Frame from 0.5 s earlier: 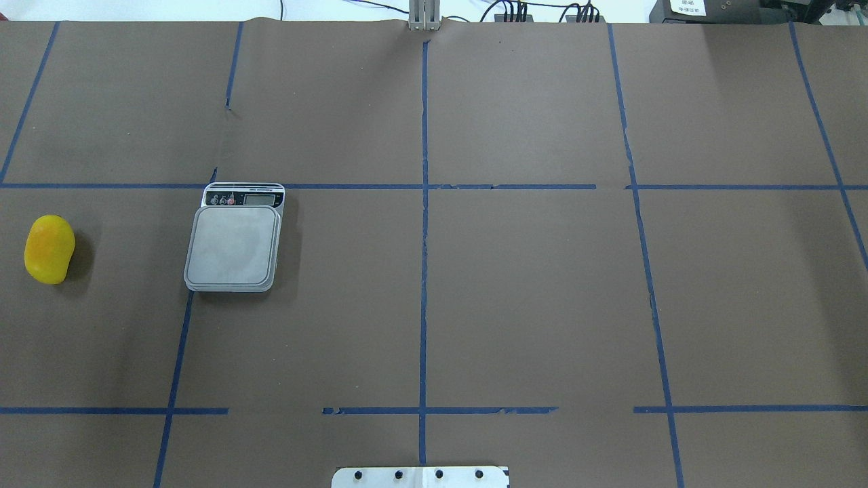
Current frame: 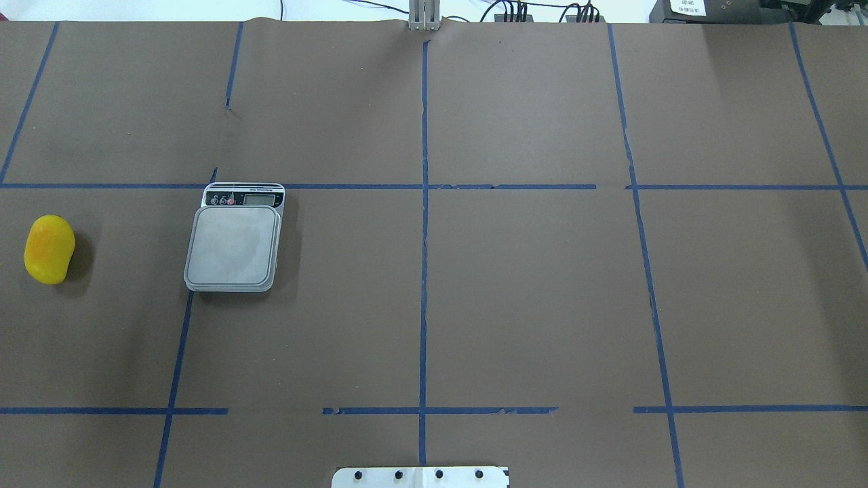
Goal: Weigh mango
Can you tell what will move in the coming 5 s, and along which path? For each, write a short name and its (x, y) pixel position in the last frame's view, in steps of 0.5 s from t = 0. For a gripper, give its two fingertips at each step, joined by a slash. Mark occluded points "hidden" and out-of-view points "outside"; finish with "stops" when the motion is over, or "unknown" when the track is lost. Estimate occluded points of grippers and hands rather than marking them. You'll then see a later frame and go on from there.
yellow mango: (49, 249) (49, 249) (49, 249) (49, 249) (48, 249) (46, 249) (47, 248) (25, 221) (101, 215) (194, 213) (218, 223)
black robot gripper: outside outside outside outside (45, 233)/(6, 234) (67, 248)/(20, 249) (73, 252)/(23, 252) (54, 226)/(3, 226) (129, 218)/(80, 219) (220, 213)/(174, 216) (244, 226)/(198, 226)

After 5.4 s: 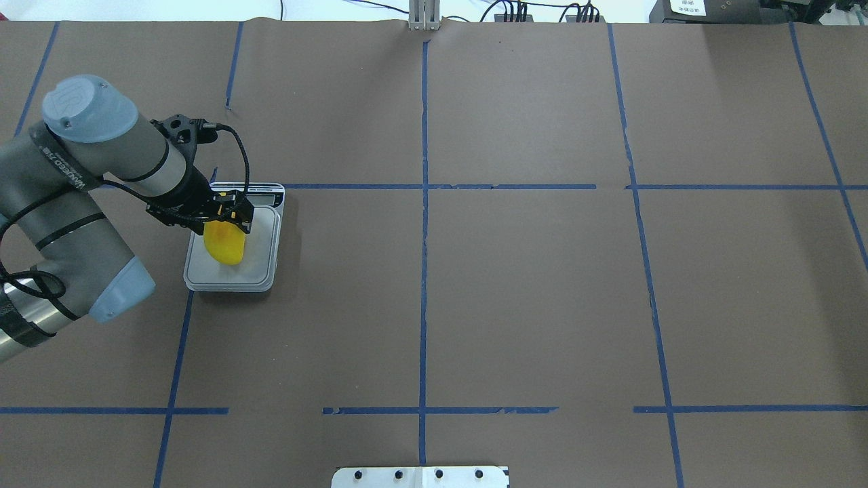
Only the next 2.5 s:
black robot gripper: (250, 226)/(199, 230) (205, 189)/(149, 193) (66, 138)/(14, 140) outside outside outside

